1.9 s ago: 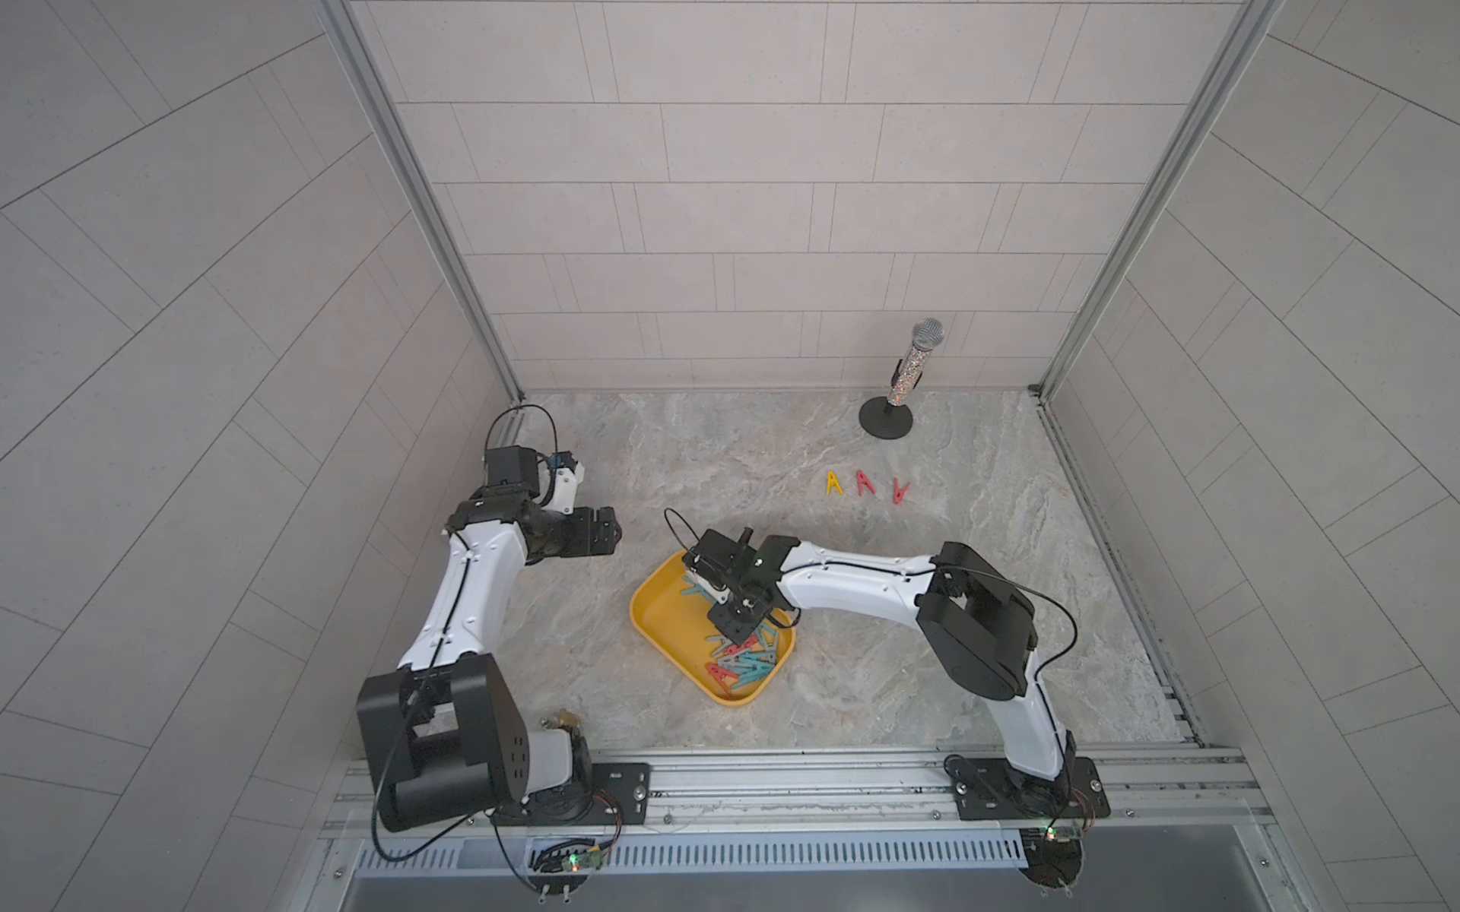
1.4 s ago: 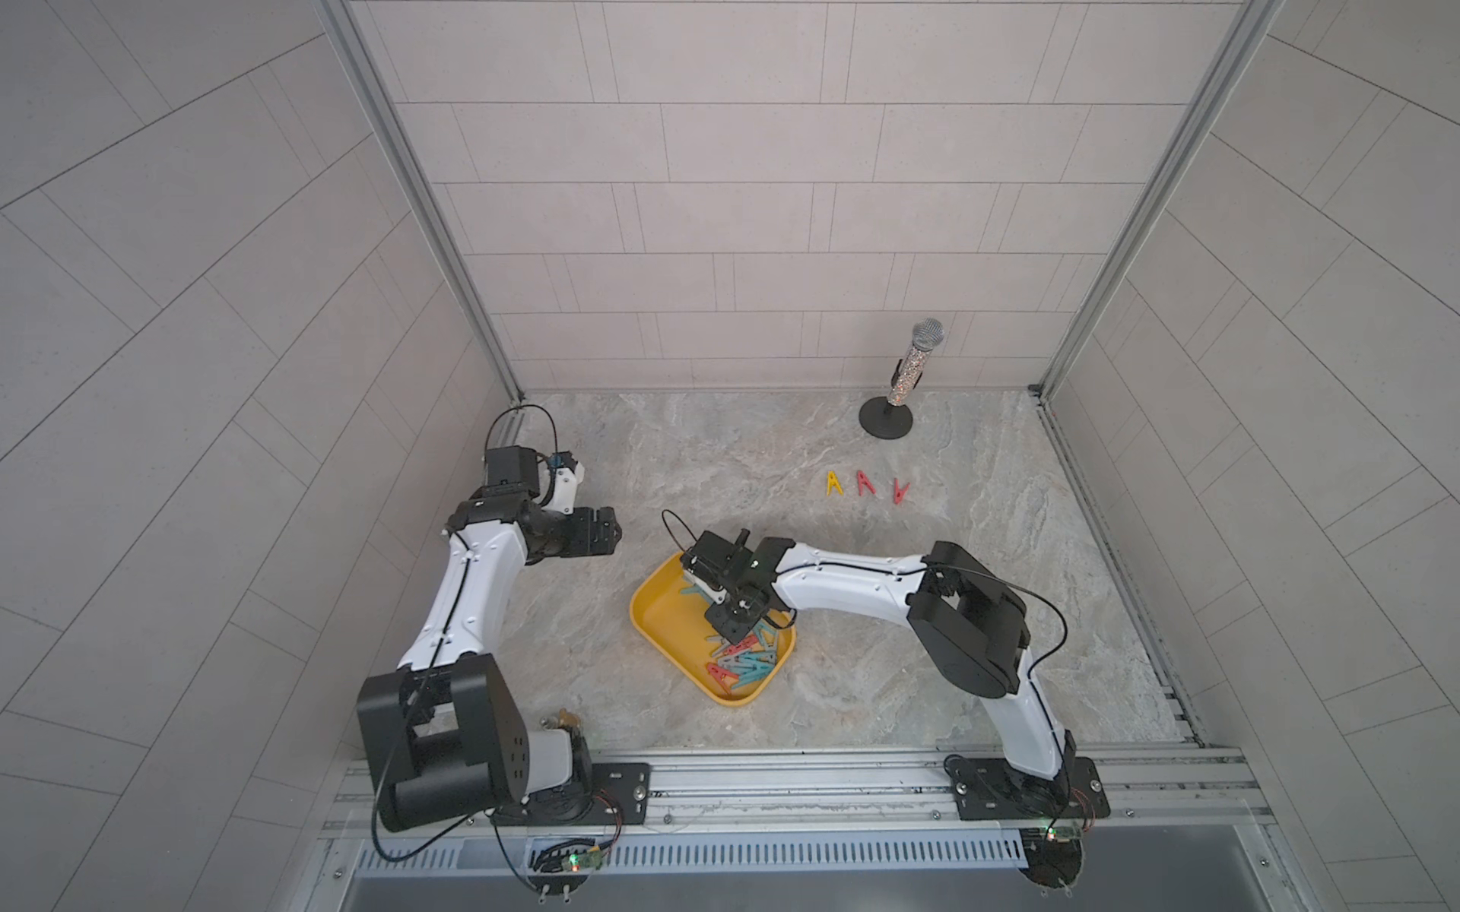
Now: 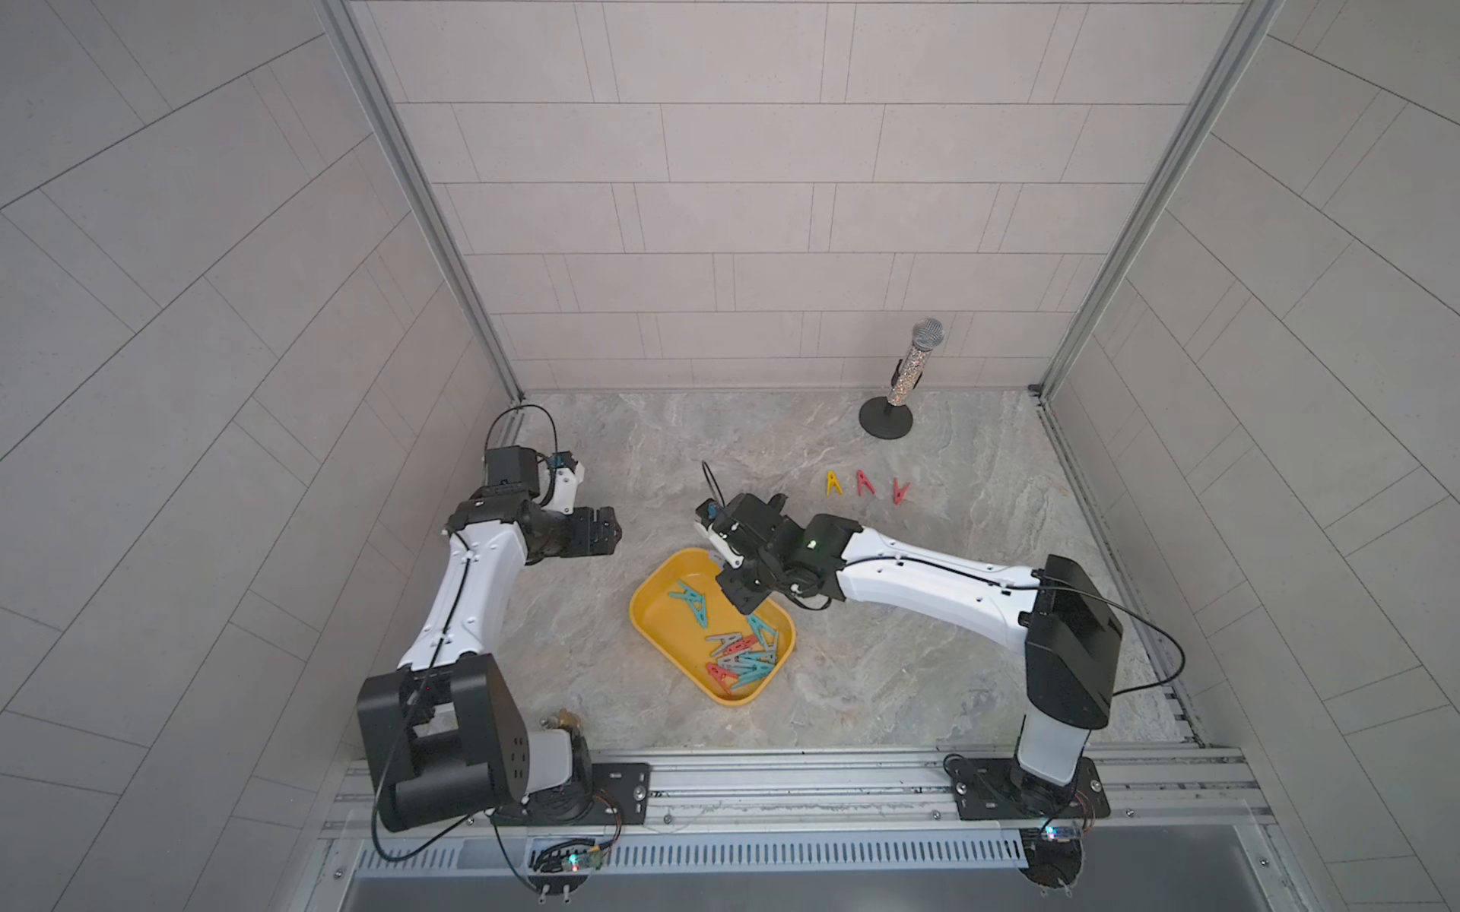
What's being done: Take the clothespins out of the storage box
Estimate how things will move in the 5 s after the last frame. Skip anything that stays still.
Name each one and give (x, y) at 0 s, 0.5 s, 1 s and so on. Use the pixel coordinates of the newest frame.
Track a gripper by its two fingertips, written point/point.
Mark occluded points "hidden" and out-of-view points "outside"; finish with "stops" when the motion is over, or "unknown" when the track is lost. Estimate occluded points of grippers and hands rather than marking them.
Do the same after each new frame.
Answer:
right gripper: (737, 602)/(728, 591) (810, 569)/(805, 557) (882, 536)/(882, 524) (914, 502)/(916, 490) (915, 493)/(917, 482) (916, 491)/(920, 475) (921, 487)/(924, 469) (917, 500)/(919, 482) (878, 527)/(878, 508) (794, 576)/(785, 559) (721, 613)/(707, 597)

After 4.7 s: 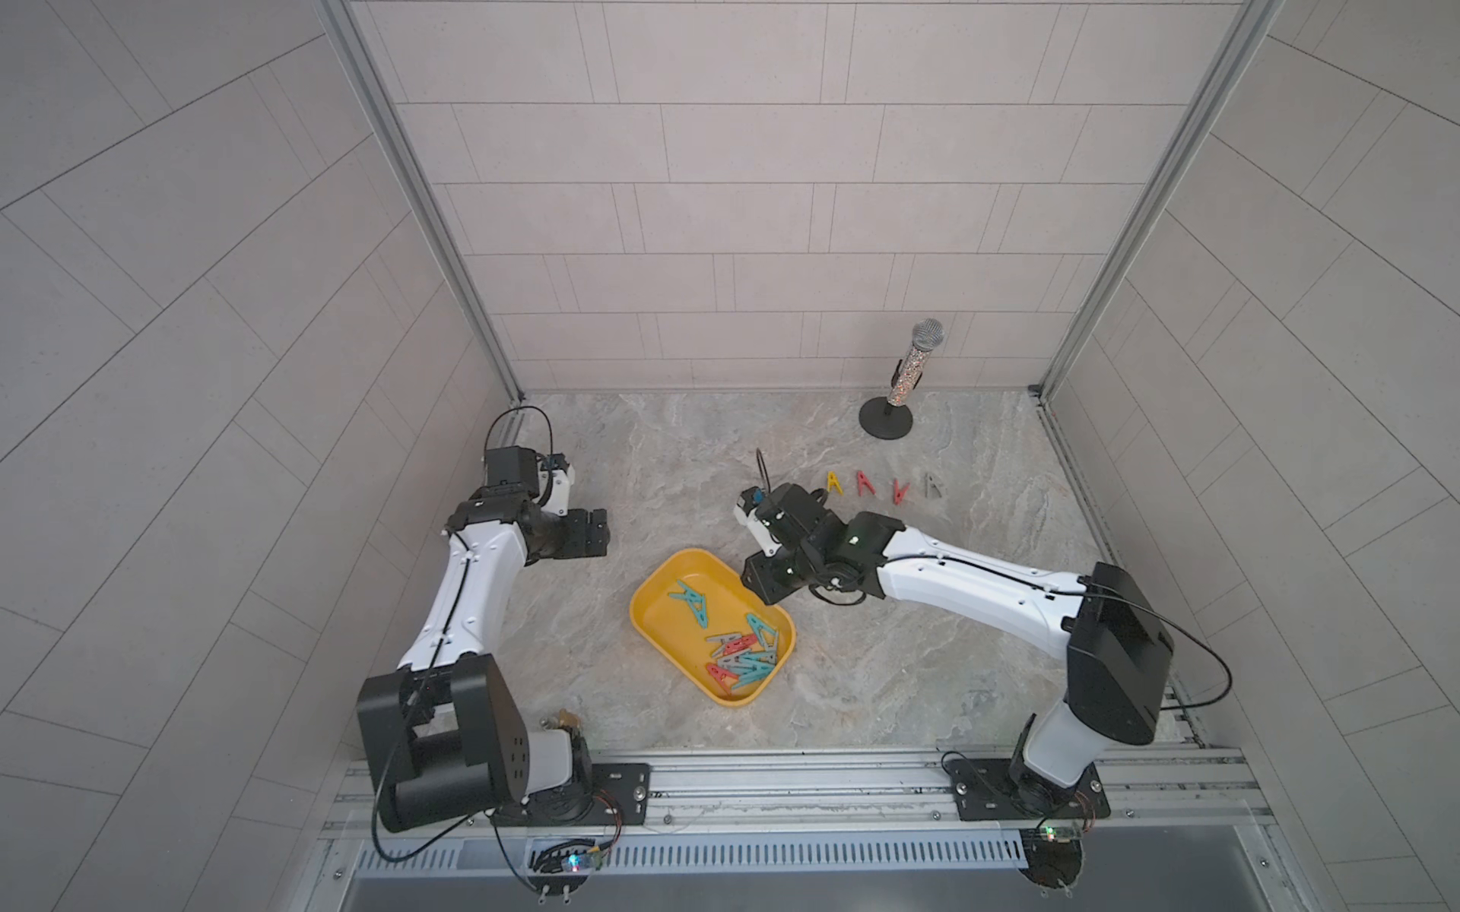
right gripper: (760, 595)/(748, 579) (717, 616)/(704, 600) (709, 622)/(695, 606) (700, 628)/(686, 612) (700, 625)/(691, 616) (717, 617)/(709, 608) (753, 583)/(747, 574) (825, 557)/(822, 546) (892, 540)/(891, 529) (939, 512)/(941, 501) (947, 490)/(949, 478)

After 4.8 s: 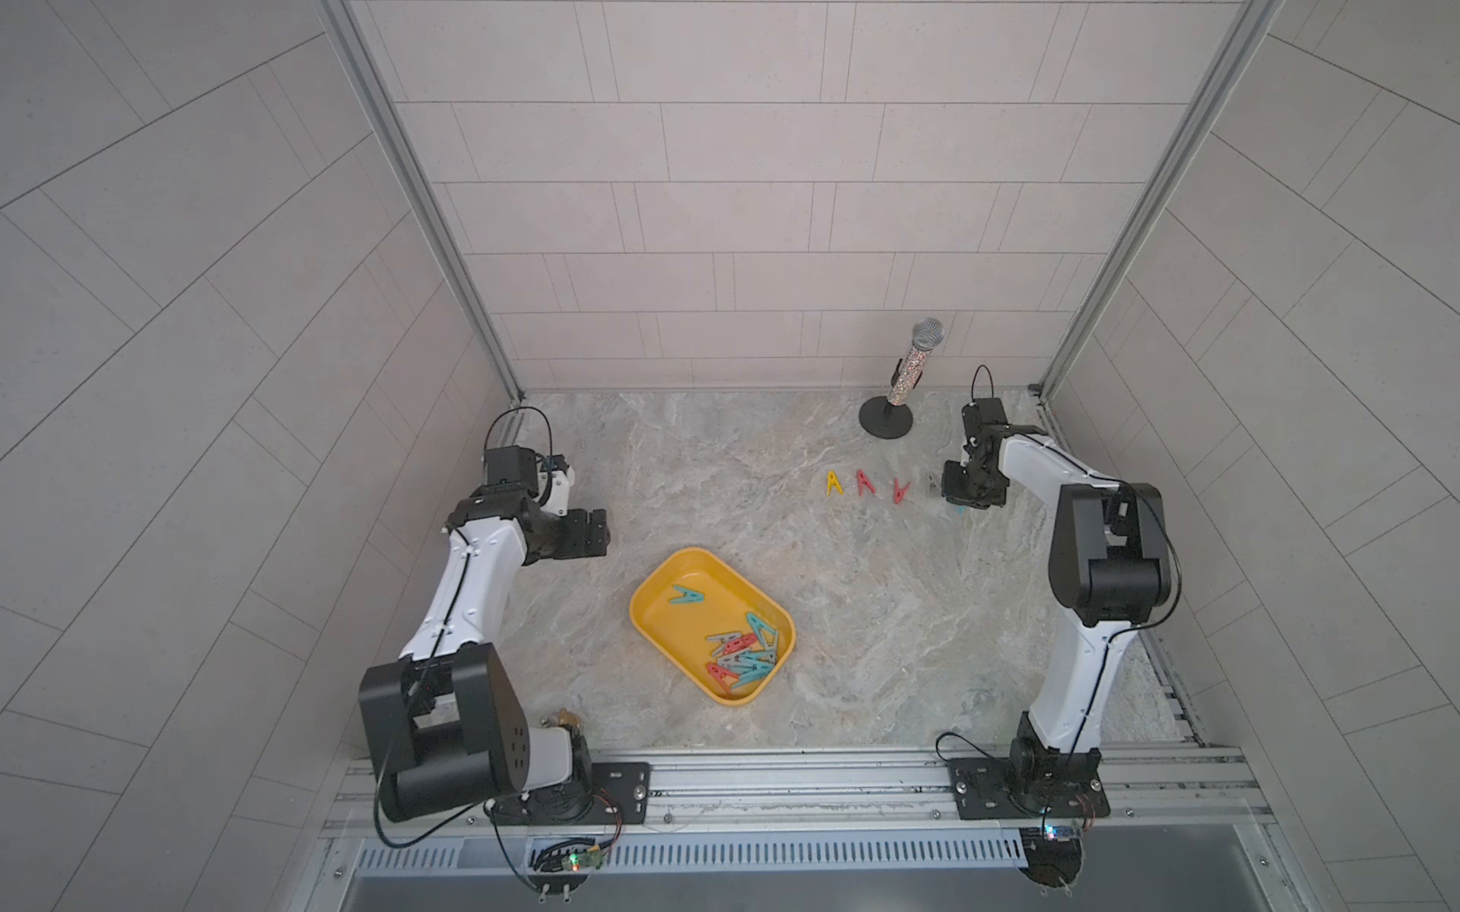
right gripper: (947, 490)/(949, 479) (948, 489)/(950, 476) (949, 488)/(951, 473) (948, 484)/(949, 469) (917, 501)/(914, 485) (842, 552)/(833, 536) (772, 597)/(759, 582) (723, 619)/(707, 607) (701, 620)/(685, 608) (692, 616)/(678, 605) (687, 616)/(678, 609)

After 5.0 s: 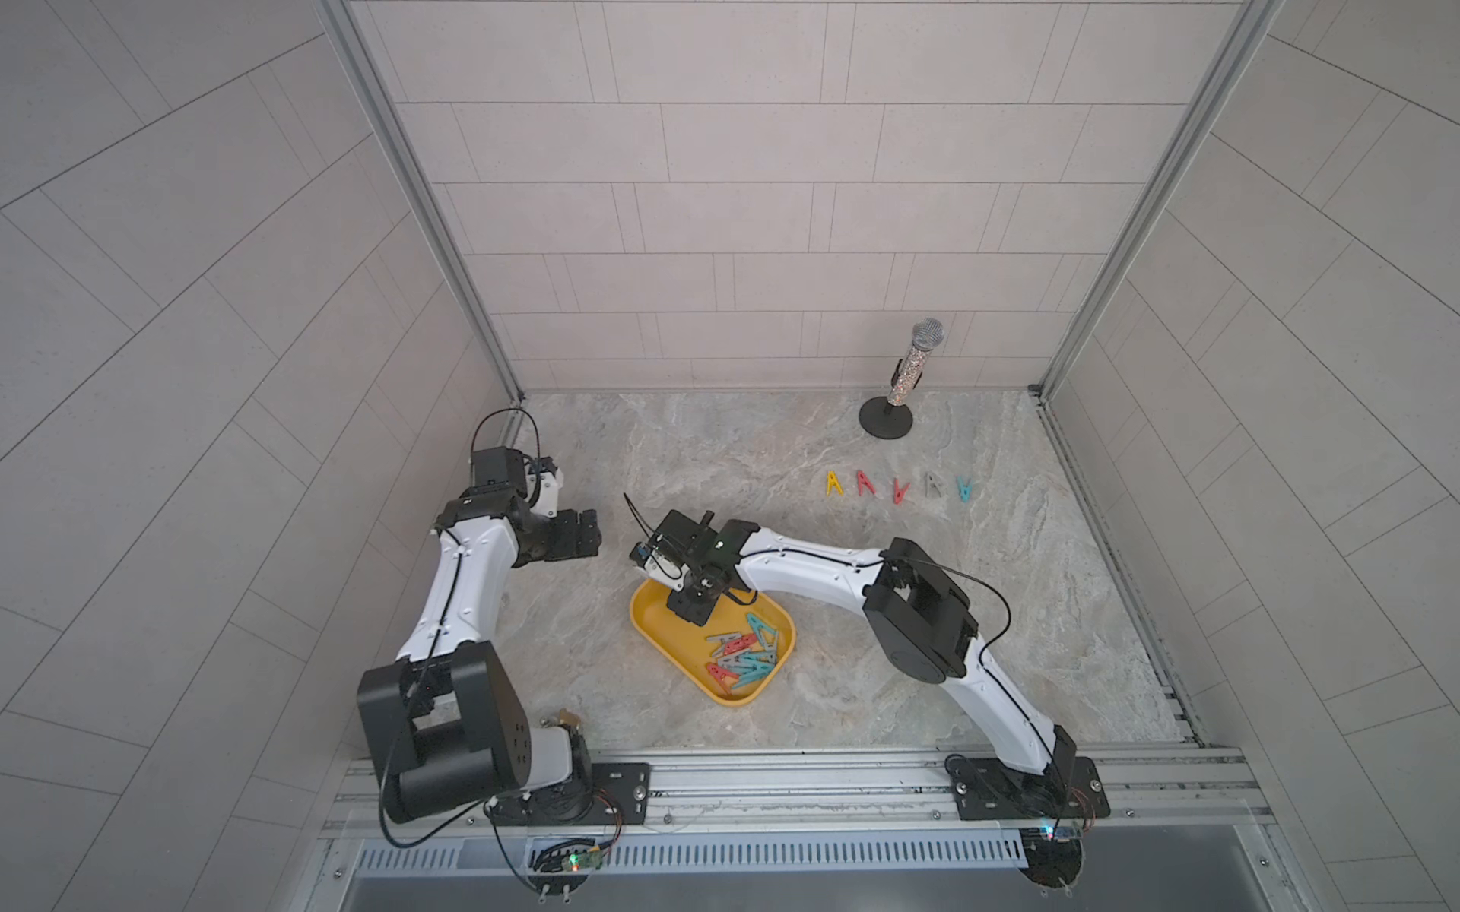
right gripper: (687, 616)/(678, 609) (700, 621)/(691, 614) (709, 611)/(700, 602) (751, 568)/(741, 559) (800, 543)/(796, 531) (814, 535)/(812, 523) (822, 528)/(822, 516) (823, 527)/(823, 509) (827, 519)/(825, 501) (826, 512)/(824, 493) (777, 577)/(763, 564)

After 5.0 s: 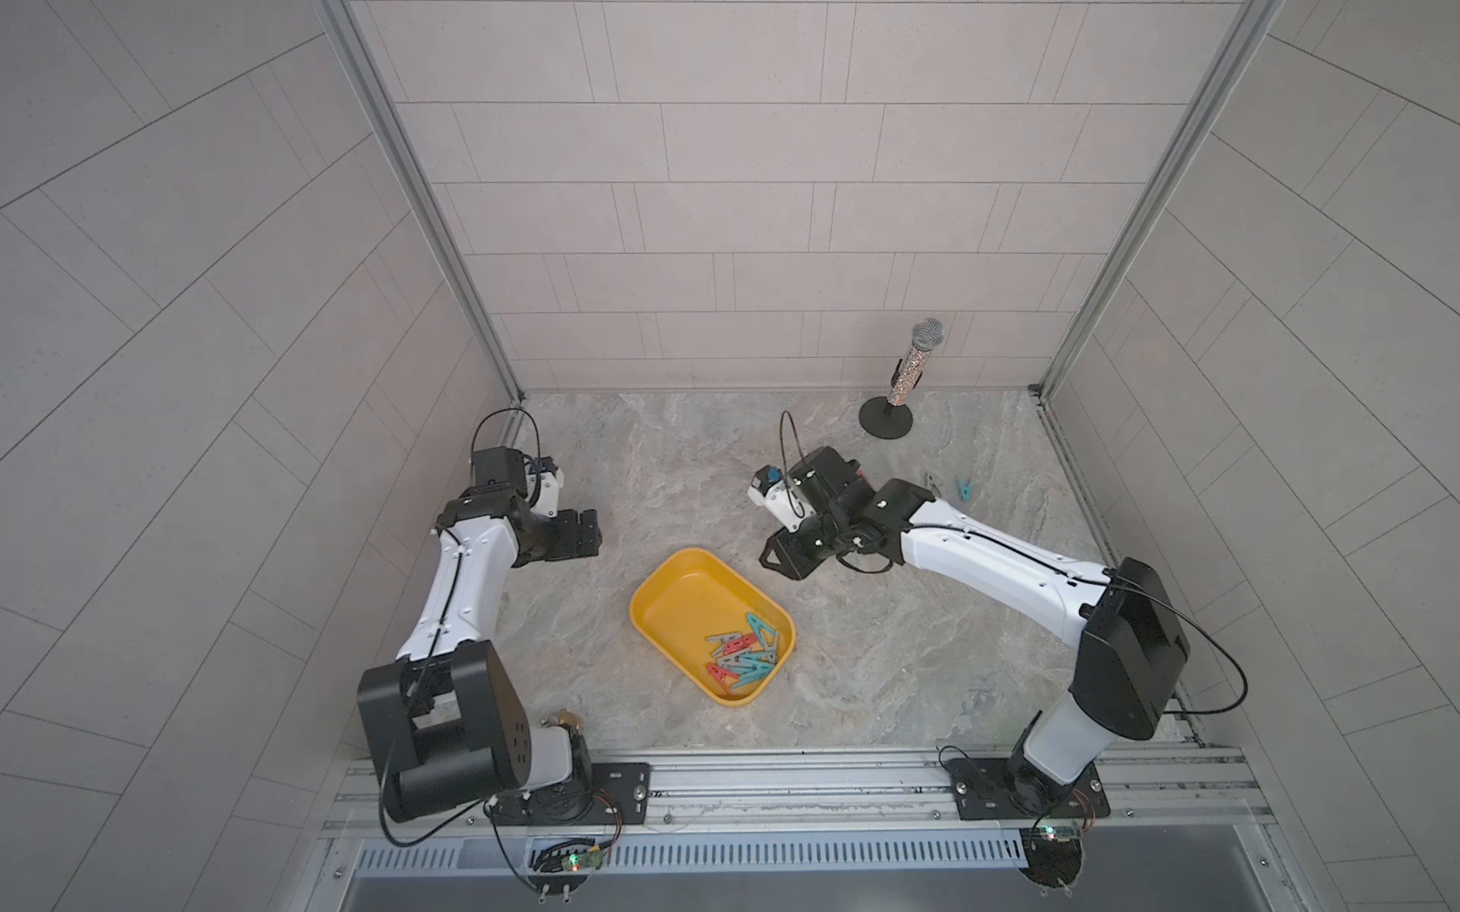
right gripper: (780, 572)/(766, 559) (730, 648)/(714, 638) (721, 645)/(705, 636) (721, 645)/(705, 636) (716, 643)/(704, 635) (710, 639)/(701, 632) (712, 624)/(704, 617) (749, 589)/(742, 580) (785, 553)/(781, 543) (818, 524)/(816, 512) (837, 521)/(836, 509)

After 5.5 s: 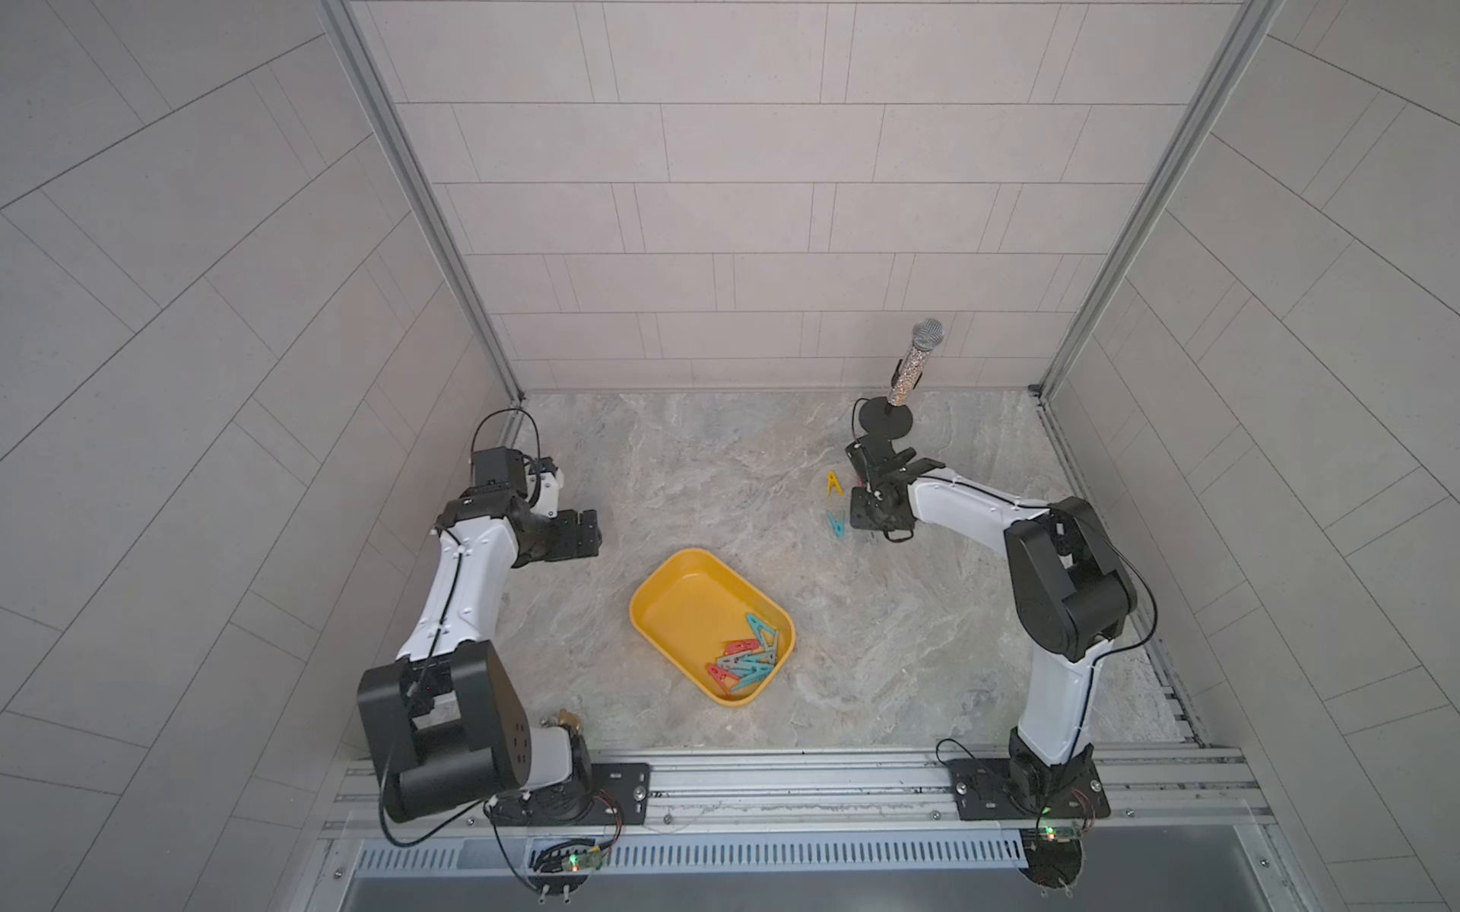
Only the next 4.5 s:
right gripper: (855, 518)/(855, 506) (853, 516)/(853, 504) (851, 515)/(853, 497) (853, 510)/(855, 492) (857, 502)/(857, 484) (802, 553)/(792, 538) (753, 625)/(737, 615) (738, 653)/(722, 644) stops

